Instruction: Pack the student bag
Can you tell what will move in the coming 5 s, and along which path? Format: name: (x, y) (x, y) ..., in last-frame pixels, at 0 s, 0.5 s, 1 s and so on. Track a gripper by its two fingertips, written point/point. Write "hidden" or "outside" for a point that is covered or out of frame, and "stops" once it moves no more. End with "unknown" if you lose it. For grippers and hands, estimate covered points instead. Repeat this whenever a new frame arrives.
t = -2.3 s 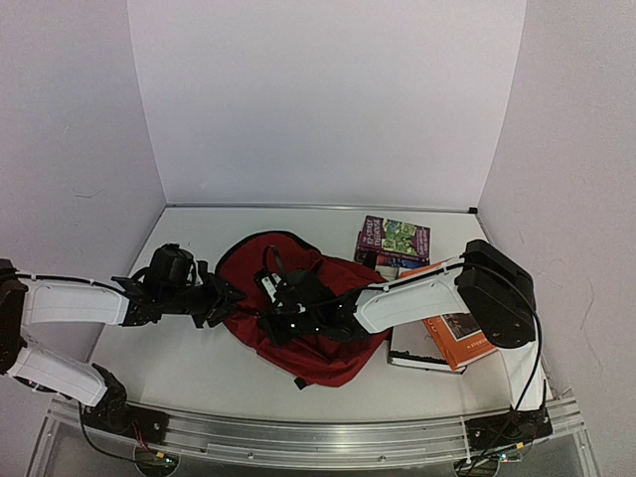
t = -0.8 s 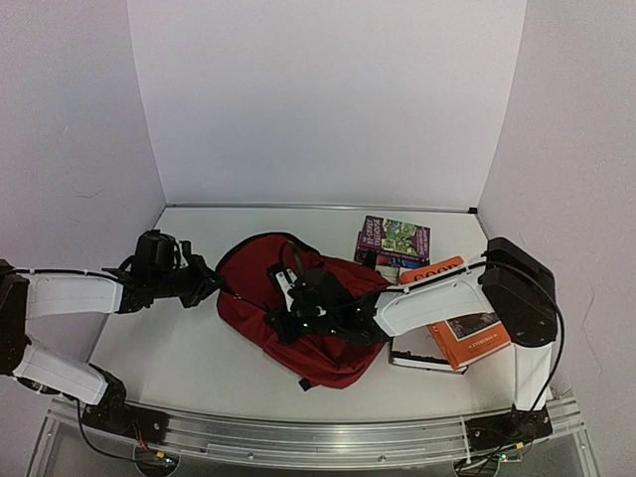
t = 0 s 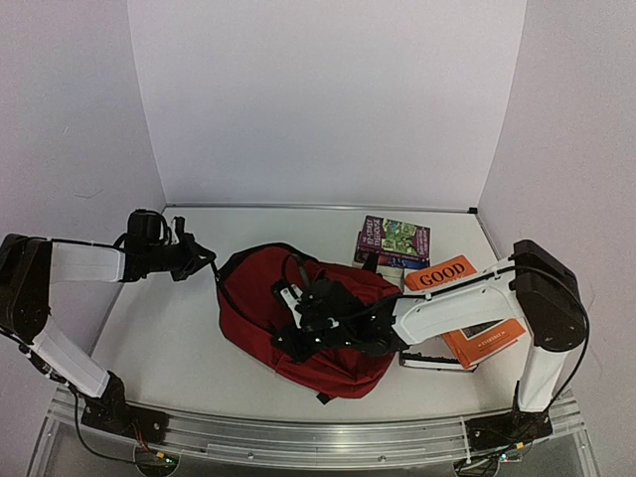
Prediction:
red backpack: (306, 320) (306, 320) (306, 321) (301, 330) (292, 342) (292, 346) (292, 346) (292, 346) (290, 347) (287, 352) (284, 355)
robot's left gripper: (213, 255)/(213, 255) (214, 264)/(214, 264) (210, 264)/(210, 264) (205, 253)/(205, 253) (209, 264)/(210, 264) (210, 257)/(210, 257) (209, 256)/(209, 256) (207, 258)/(208, 257) (219, 259)/(219, 259) (243, 246)/(243, 246) (224, 247)/(239, 233)
robot's right gripper: (274, 340)/(281, 336) (206, 288)/(237, 276) (229, 313)/(229, 313) (230, 333)/(230, 333) (228, 361)/(229, 359) (186, 341)/(216, 324) (204, 358)/(213, 352) (219, 350)/(219, 350) (243, 332)/(243, 332) (246, 331)/(246, 331) (263, 305)/(263, 305)

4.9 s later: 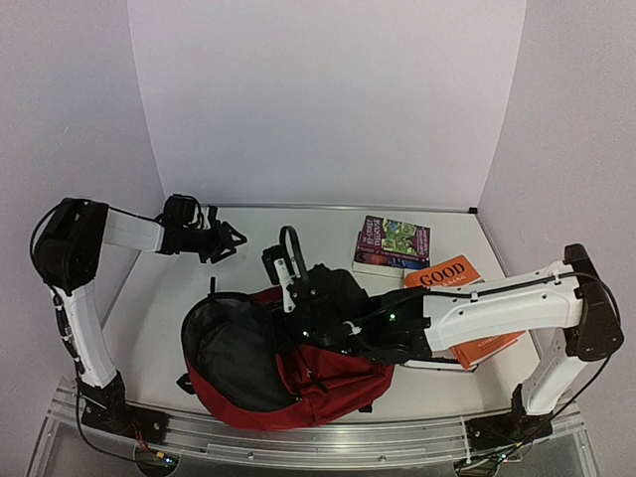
red backpack: (284, 356) (284, 352) (284, 351) (286, 344) (281, 308) (278, 306) (277, 310) (277, 309) (274, 301) stops
orange Good Morning book: (464, 311) (464, 311) (464, 311) (464, 311) (464, 311) (464, 311) (464, 311) (465, 311) (469, 311) (460, 305) (429, 292)
grey and white book: (435, 320) (435, 320) (435, 320) (435, 320) (435, 320) (435, 320) (435, 320) (435, 320) (435, 320) (427, 319) (412, 318)
robot's left gripper: (235, 249)/(245, 239) (194, 300)/(214, 279) (187, 325)/(204, 301) (196, 315)/(196, 314) (183, 269)/(183, 268) (179, 259)/(187, 243) (180, 303)/(198, 281) (186, 299)/(188, 297) (191, 262)/(194, 259) (171, 264)/(193, 246) (224, 259)/(243, 239)
robot's right gripper: (258, 312)/(258, 312) (303, 290)/(303, 290) (307, 290)/(307, 290) (323, 274)/(323, 274) (367, 282)/(367, 282) (353, 290)/(359, 292) (365, 256)/(404, 262) (410, 279)/(439, 278) (426, 288)/(437, 286) (436, 280)/(436, 280) (404, 252)/(404, 252)

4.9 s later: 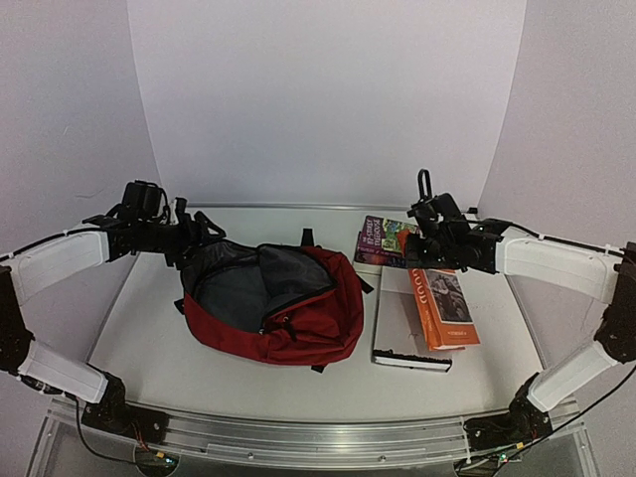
red backpack: (273, 303) (273, 303) (273, 303) (273, 303) (273, 303) (273, 303) (273, 303) (273, 303) (275, 304) (286, 305) (288, 302)
orange Good Morning book: (438, 291) (390, 293) (342, 296) (325, 292) (311, 262) (297, 232) (224, 218) (202, 247) (215, 273) (224, 274) (224, 277)
grey and white book: (413, 318) (405, 318) (397, 319) (396, 319) (396, 319) (396, 319) (396, 319) (396, 319) (397, 319) (409, 319) (409, 319)
robot's left gripper: (205, 254)/(224, 235) (256, 251)/(271, 226) (273, 257)/(284, 228) (291, 265)/(300, 244) (294, 260)/(295, 257) (250, 207)/(250, 205) (177, 201)/(178, 199) (158, 227)/(159, 225) (171, 256)/(172, 254) (178, 257)/(178, 255) (175, 263)/(176, 261)
robot's right gripper: (414, 251)/(414, 251) (357, 252)/(357, 252) (305, 268)/(305, 268) (293, 275)/(294, 275) (285, 279)/(318, 261) (331, 218)/(378, 218) (326, 253)/(365, 260) (305, 283)/(334, 290) (310, 268)/(310, 268) (303, 239)/(303, 239) (299, 219)/(299, 219)

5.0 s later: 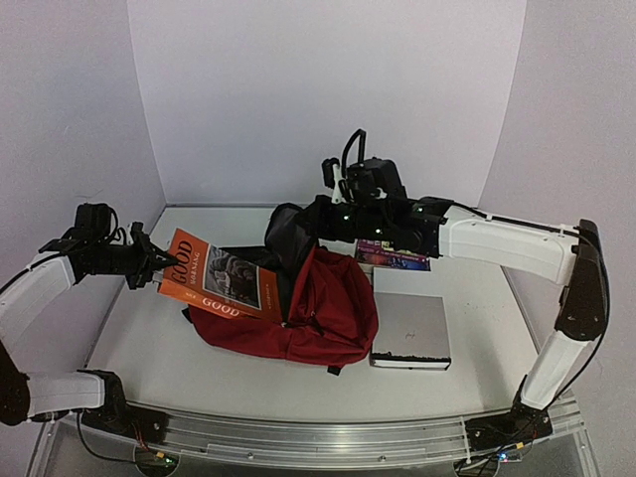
red backpack: (288, 302) (289, 300) (291, 300) (300, 297) (312, 292) (305, 290) (306, 288) (312, 287) (310, 290) stops
orange Good Morning book: (224, 277) (229, 280) (250, 275) (276, 275) (303, 276) (292, 278) (292, 279) (315, 283) (320, 287) (320, 291) (320, 293)
grey and white book: (409, 319) (411, 319) (413, 319) (421, 319) (432, 318) stops
purple Treehouse book: (396, 240) (396, 240) (396, 240) (402, 237) (410, 234) (411, 234) (411, 234) (411, 234) hidden (411, 234) (411, 234)
maroon and blue paperback: (392, 255) (392, 255) (392, 255) (399, 252) (409, 248) stops
robot's left gripper: (175, 263)/(176, 261) (180, 272)/(180, 270) (200, 261)/(201, 259) (234, 261)/(235, 259) (262, 266)/(265, 261) (254, 289)/(273, 275) (240, 289)/(265, 279) (273, 294)/(292, 285) (240, 262)/(272, 249) (191, 274)/(223, 256) (193, 292)/(226, 276)
robot's right gripper: (299, 219)/(299, 219) (299, 205)/(299, 205) (297, 202)/(297, 202) (295, 196)/(295, 196) (294, 196)/(294, 196) (293, 191)/(293, 191) (291, 189)/(291, 189) (287, 191)/(287, 191) (300, 195)/(300, 195) (365, 255)/(365, 255) (359, 262)/(396, 272)

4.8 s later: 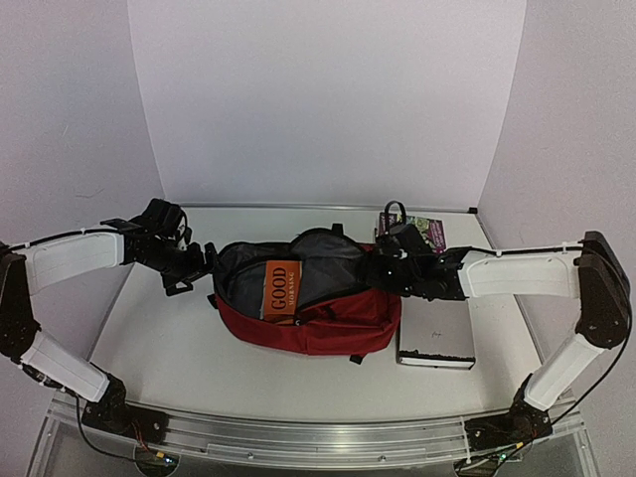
red backpack: (308, 294) (308, 294) (294, 293) (290, 294) (289, 296) stops
orange Good Morning book: (320, 293) (320, 293) (306, 292) (300, 292) (300, 294) (299, 295) (299, 295) (299, 295) hidden hidden hidden
grey and white book: (435, 318) (435, 318) (435, 318) (435, 316) (440, 314) (447, 311) (426, 292) (404, 285) (397, 286) stops
robot's left gripper: (192, 287)/(225, 270) (205, 290)/(227, 279) (204, 273)/(205, 272) (190, 278)/(190, 277) (186, 278)/(189, 276) (172, 279)/(193, 264) (178, 259)/(200, 242) (214, 254)/(236, 239) (214, 255)/(235, 239) (214, 261)/(236, 244) (220, 213)/(249, 200)
robot's right gripper: (359, 268)/(385, 277) (379, 250)/(418, 262) (389, 290)/(427, 297) (392, 299)/(418, 302) (407, 300)/(424, 300) (420, 297)/(420, 297) (424, 258)/(424, 258) (405, 257)/(405, 257) (411, 253)/(416, 255) (403, 252)/(425, 261) (409, 252)/(409, 252)

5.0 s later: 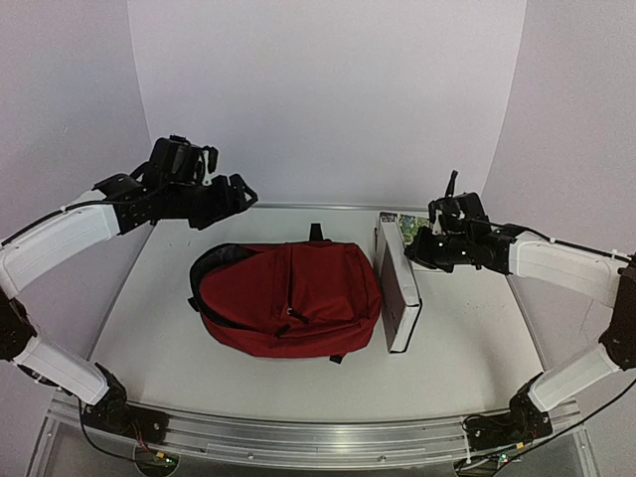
grey and white book: (397, 285) (393, 287) (387, 289) (384, 293) (388, 296) (402, 300) (411, 301) (408, 301) (395, 302) (389, 303) (388, 303)
robot's left gripper: (227, 213)/(256, 200) (319, 254)/(342, 233) (336, 255)/(356, 230) (341, 261)/(361, 236) (351, 261)/(362, 248) (356, 262)/(362, 254) (352, 263)/(358, 256) (348, 267)/(361, 252) (350, 271)/(368, 252) (346, 275)/(369, 259) (347, 279)/(371, 262)
robot's right gripper: (409, 252)/(409, 252) (405, 250)/(405, 250) (379, 259)/(379, 259) (368, 261)/(368, 261) (357, 262)/(364, 262) (358, 250)/(389, 252) (409, 250)/(443, 261) (418, 282)/(443, 300) (405, 283)/(422, 300) (401, 285)/(418, 302) (400, 287)/(417, 303)

